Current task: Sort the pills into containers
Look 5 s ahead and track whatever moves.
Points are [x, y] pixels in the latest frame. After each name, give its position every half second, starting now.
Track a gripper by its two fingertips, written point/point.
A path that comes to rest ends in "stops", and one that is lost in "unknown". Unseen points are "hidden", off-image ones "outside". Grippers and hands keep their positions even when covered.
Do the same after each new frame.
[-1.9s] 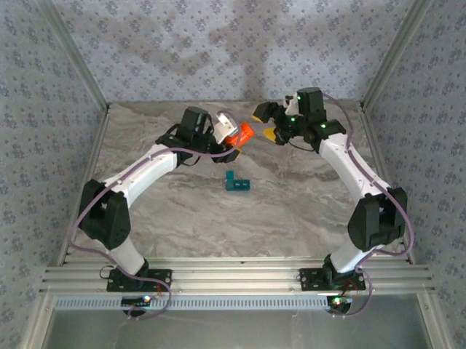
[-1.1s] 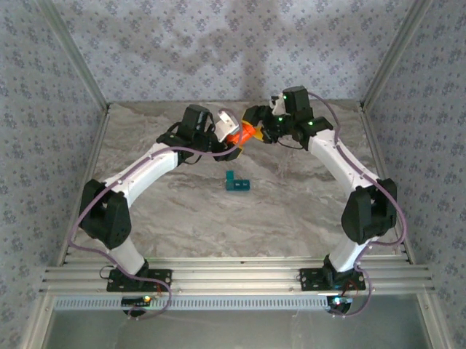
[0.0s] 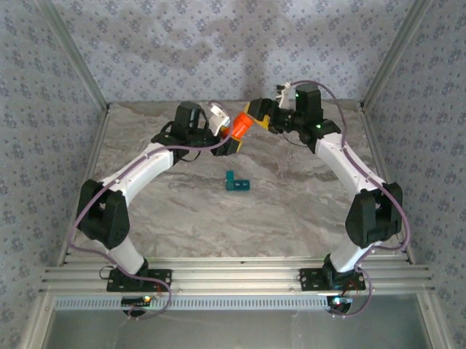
orange pill bottle: [237, 129] [240, 135] [240, 135] [240, 135] [239, 133] [238, 130] [240, 136] stops
orange bottle cap: [245, 119] [250, 127] [250, 128] [250, 128] [249, 124] [246, 121] [250, 129] stops
robot's right gripper: [245, 110]/[255, 119] [252, 112]/[263, 126] [244, 119]/[254, 132] [243, 122]/[250, 130] [245, 119]/[250, 124] [256, 111]/[265, 122] [260, 116]/[269, 131] [245, 121]/[255, 135] [243, 124]/[252, 136] [249, 120]/[257, 132] [248, 123]/[255, 134]

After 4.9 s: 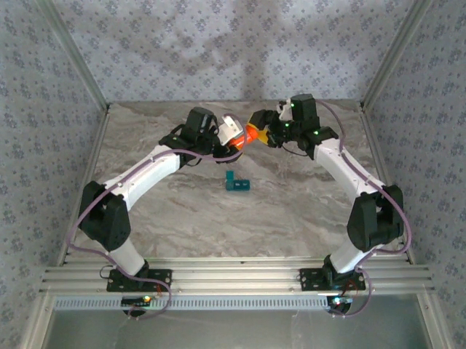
orange pill bottle: [242, 137] [242, 137] [242, 134] [240, 128] [241, 131] stops
orange bottle cap: [253, 131] [253, 130] [253, 127] [249, 119] [250, 123] [252, 125] [253, 127] [253, 123] stops
robot's left gripper: [234, 140]/[241, 151] [234, 139]/[241, 150] [234, 137]/[241, 147] stops
robot's right gripper: [248, 123]/[256, 134] [247, 124]/[253, 134] [248, 121]/[253, 127] [248, 109]/[257, 117] [258, 112]/[268, 127] [248, 117]/[259, 132] [247, 120]/[254, 130] [248, 117]/[253, 124] [246, 113]/[253, 122] [248, 109]/[258, 123] [246, 112]/[253, 123]

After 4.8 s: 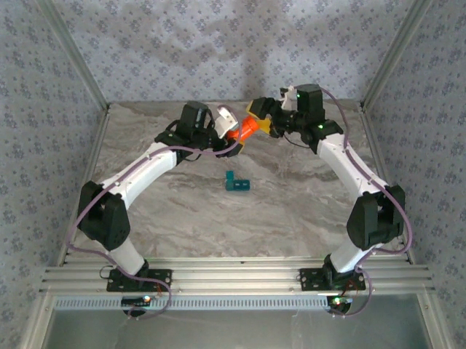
robot's right gripper: [247, 110]/[256, 123] [245, 116]/[251, 124] [249, 113]/[254, 119] [252, 111]/[255, 115] [255, 109]/[262, 115] [261, 107]/[270, 122] [249, 114]/[259, 130] [246, 117]/[252, 127] [246, 115]/[252, 121] [246, 112]/[251, 117] [251, 105]/[260, 117]

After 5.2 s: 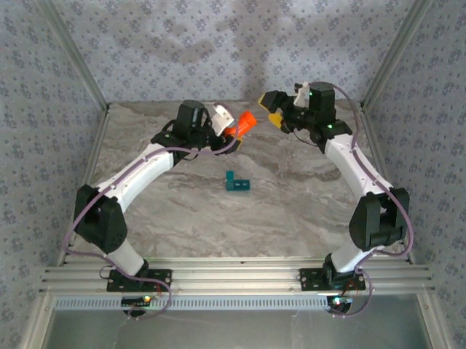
orange bottle cap: [249, 118] [250, 121] [252, 124] [254, 126] [254, 125] [254, 121] [256, 119] [257, 119] [250, 112] [253, 116] [254, 118]
robot's right gripper: [259, 102]/[269, 116] [263, 106]/[273, 123] [251, 113]/[262, 129] [246, 118]/[255, 132] [247, 119]/[253, 127] [249, 111]/[254, 116] [252, 112]/[256, 114] [255, 112]/[258, 115] [257, 102]/[265, 112] [259, 106]/[268, 124] [250, 108]/[259, 125]

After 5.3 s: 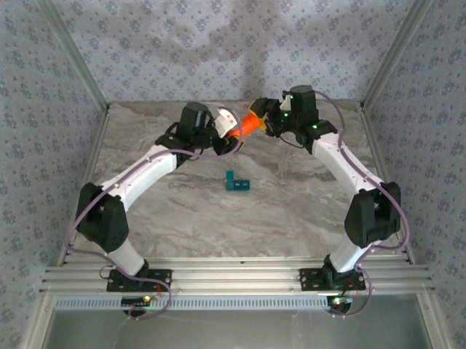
orange pill bottle: [244, 127] [244, 126] [244, 126] [245, 126] [243, 122] [240, 119] [236, 120] [231, 124] [228, 128] [227, 129] [222, 139]
orange bottle cap: [256, 119] [256, 117] [257, 117] [257, 117] [262, 110] [271, 105] [282, 141] [287, 169] [289, 183] [288, 187] [288, 187]
robot's left gripper: [235, 129]/[243, 140] [235, 129]/[243, 140] [237, 129]/[244, 139] [237, 129]/[244, 139] [238, 126]/[245, 135] [239, 123]/[244, 130] [235, 123]/[242, 131] [228, 129]/[235, 138] [224, 130]/[232, 139] [224, 133]/[232, 141] [219, 140]/[228, 149]
robot's right gripper: [250, 109]/[256, 121] [250, 110]/[255, 119] [253, 105]/[263, 120] [247, 108]/[254, 118] [250, 105]/[255, 112] [263, 95]/[268, 97] [274, 135]/[283, 139] [280, 166]/[291, 169] [286, 180]/[298, 182] [283, 181]/[299, 184] [276, 175]/[293, 179]

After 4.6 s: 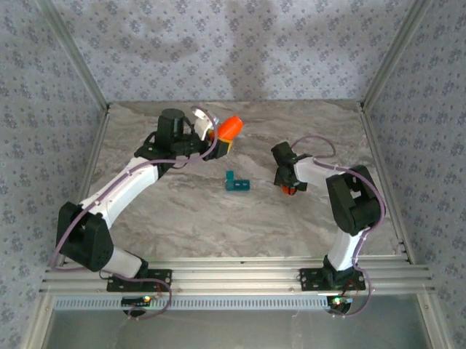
orange pill bottle: [226, 131] [220, 141] [213, 154] [213, 172] [215, 179] [217, 182] [219, 183] stops
robot's left gripper: [223, 134]/[231, 143] [217, 144]/[226, 152] [209, 158]/[218, 165] [207, 175]/[216, 183] [209, 184]/[218, 191] [210, 189]/[219, 196] stops
robot's right gripper: [283, 181]/[299, 184] [271, 168]/[288, 171] [260, 164]/[275, 166] [251, 174]/[266, 175] [248, 180]/[262, 180] [247, 181]/[261, 180] stops

